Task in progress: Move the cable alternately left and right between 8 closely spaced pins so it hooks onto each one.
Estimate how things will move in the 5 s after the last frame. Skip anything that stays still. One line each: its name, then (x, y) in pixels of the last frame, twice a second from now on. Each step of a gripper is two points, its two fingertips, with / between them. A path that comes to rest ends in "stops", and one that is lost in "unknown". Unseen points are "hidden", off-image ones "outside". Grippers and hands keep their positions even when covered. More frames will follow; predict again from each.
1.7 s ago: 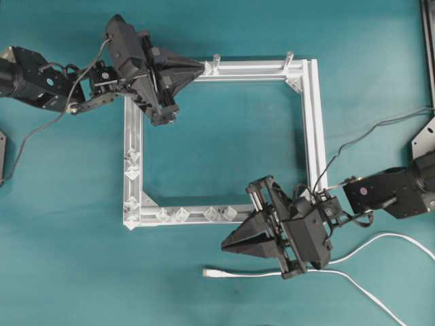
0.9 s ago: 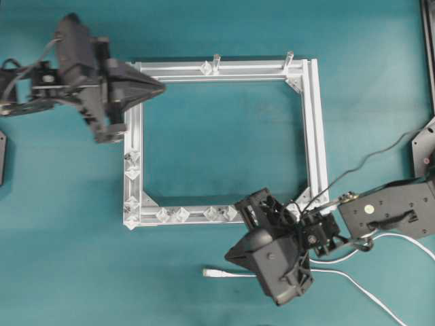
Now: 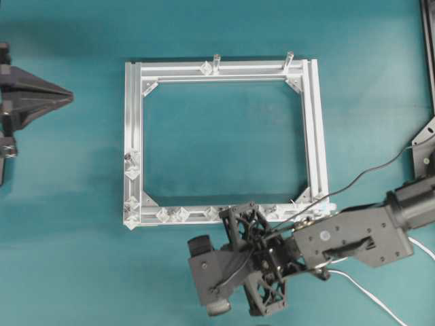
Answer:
white cable: (333, 264) (333, 264) (333, 264) (334, 263) (336, 262) (338, 261) (343, 260) (345, 259) (345, 257) (345, 255) (344, 252)
left gripper: (73, 94)/(73, 98) (68, 98)/(68, 102) (63, 102)/(63, 106) (61, 105)/(61, 109) (61, 107)/(61, 111) (61, 109)/(61, 113) (50, 112)/(50, 116) (45, 113)/(45, 117) stops
right gripper: (228, 258)/(232, 273) (230, 261)/(233, 275) (232, 264)/(235, 276) (238, 263)/(239, 273) (245, 259)/(246, 267) (253, 256)/(253, 261) (279, 250)/(278, 255) (292, 242)/(292, 245) (294, 234)/(297, 234) (295, 224)/(300, 223) (295, 213)/(299, 211)

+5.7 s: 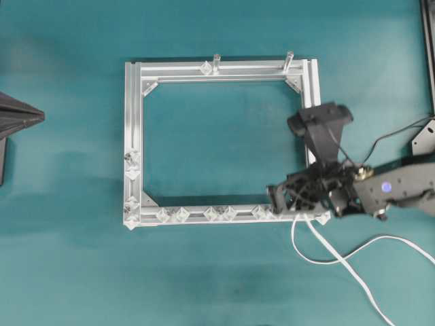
white cable: (343, 247) (338, 238) (338, 244) (340, 247) (341, 252) (343, 253) (343, 254) (342, 254) (342, 255) (336, 253) (327, 252)
right gripper: (294, 198)/(299, 196) (290, 158)/(295, 156) (252, 162)/(257, 161) (240, 165)/(245, 164) (239, 189)/(243, 187) (244, 207)/(248, 206) (246, 216)/(251, 215) (249, 224)/(253, 223) (251, 233)/(256, 231) (249, 260)/(254, 258) (234, 279)/(239, 277)

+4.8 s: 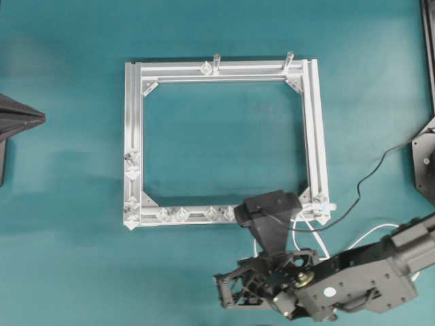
white cable: (333, 253) (319, 251) (319, 249) (322, 247) (324, 246) (324, 245) (323, 245) (320, 240) (315, 234) (307, 230) (304, 229)
right gripper: (248, 276)/(253, 274) (214, 282)/(219, 281) (197, 264)/(202, 263) (191, 242)/(196, 241) (190, 228)/(195, 227) (189, 221)/(194, 219) (188, 215)/(193, 213) (186, 186)/(191, 185) (180, 162)/(184, 160) (162, 161)/(166, 160) (150, 169)/(155, 168)

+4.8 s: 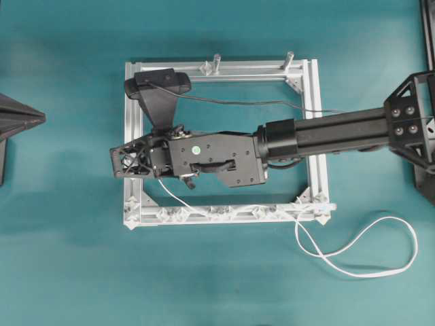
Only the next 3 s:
white cable: (303, 228) (304, 231) (304, 234) (303, 234) (302, 234) (294, 234) (284, 232)
right gripper: (151, 162)/(156, 161) (150, 178)/(154, 177) (148, 201)/(153, 199) (146, 212)/(151, 211) (146, 213)/(151, 211) (147, 245)/(152, 243) (134, 265)/(139, 263)

